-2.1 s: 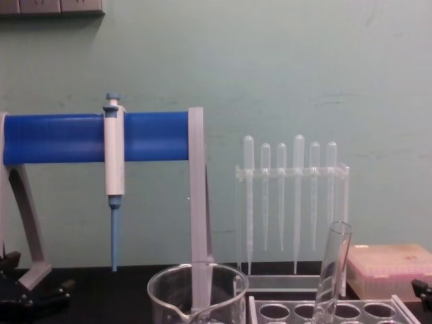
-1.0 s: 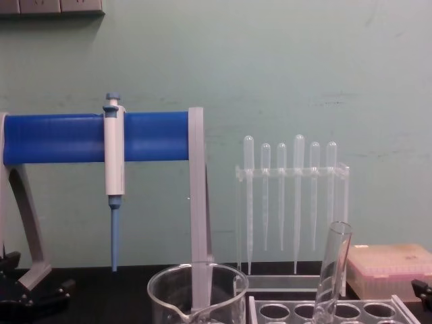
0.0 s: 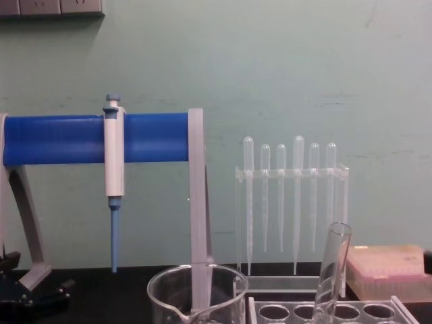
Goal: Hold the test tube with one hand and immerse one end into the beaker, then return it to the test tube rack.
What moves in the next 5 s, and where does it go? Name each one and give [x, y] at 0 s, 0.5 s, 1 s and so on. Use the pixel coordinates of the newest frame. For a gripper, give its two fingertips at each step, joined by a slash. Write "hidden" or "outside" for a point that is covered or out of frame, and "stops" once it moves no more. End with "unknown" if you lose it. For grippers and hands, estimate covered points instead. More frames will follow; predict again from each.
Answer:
glass test tube: [325, 306] [325, 306] [325, 306] [325, 306] [325, 306] [324, 305] [323, 298] [323, 257] [328, 217] [333, 187] [332, 182]
robot's right gripper: [431, 268]/outside [400, 309]/[419, 270] [338, 303]/[357, 258] [310, 294]/[332, 250] [312, 287]/[329, 253] [321, 275]/[327, 262] [322, 274]/[327, 263] [317, 215]/[322, 205] [327, 162]/[333, 156] [328, 140]/[334, 135] [327, 135]/[334, 130]

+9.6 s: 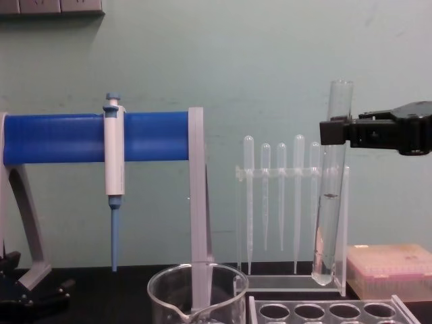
glass test tube: [332, 183] [332, 183] [332, 183] [332, 183] [332, 183] [329, 177] [303, 147] [237, 134] [202, 175] [202, 218] [203, 247]
robot's right gripper: [327, 136]/[334, 131] [327, 136]/[334, 131] [327, 136]/[334, 131] [327, 136]/[334, 131] [327, 136]/[334, 131] [327, 136]/[334, 131] [303, 92]/[310, 90] [226, 79]/[235, 77] [195, 127]/[204, 123] [194, 175]/[203, 169] [193, 207]/[202, 200]

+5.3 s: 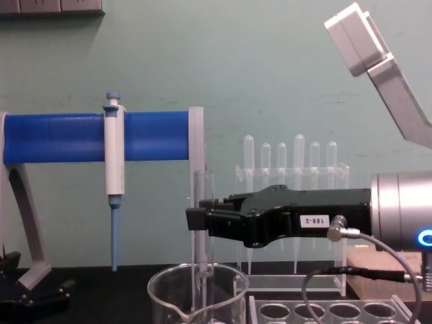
glass test tube: [205, 261] [210, 278] [205, 286] [202, 290] stops
robot's right gripper: [194, 219]/[203, 212] [199, 240]/[207, 232] [195, 250]/[204, 242] [191, 255]/[200, 246] stops

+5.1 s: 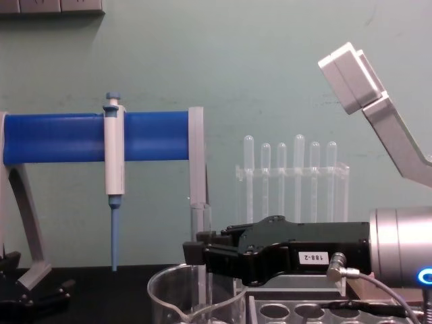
glass test tube: [202, 289] [202, 289] [202, 289] [202, 289] [202, 289] [202, 289] [202, 289] [202, 289] [202, 289] [202, 289] [200, 259]
robot's right gripper: [191, 253]/[200, 245] [191, 253]/[200, 245] [191, 253]/[200, 245] [191, 253]/[200, 245] [191, 253]/[200, 245] [191, 253]/[200, 245] [191, 253]/[200, 245] [191, 253]/[200, 245] [191, 253]/[200, 245] [191, 253]/[200, 245] [188, 235]/[197, 226]

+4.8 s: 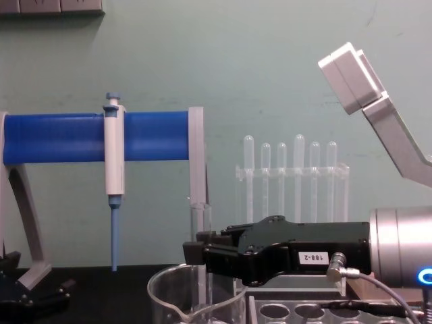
glass test tube: [202, 289] [197, 215] [241, 160] [302, 185] [318, 217] [318, 240] [318, 260] [317, 280] [316, 290] [316, 303] [317, 306]
robot's right gripper: [191, 253]/[200, 245] [182, 176]/[192, 169] [232, 97]/[241, 92] [302, 145]/[309, 138] [314, 179]/[321, 171] [311, 199]/[319, 191] [312, 218]/[319, 210] [308, 243]/[315, 235] [306, 246]/[316, 235] [295, 184]/[320, 165] [358, 151]/[412, 137]

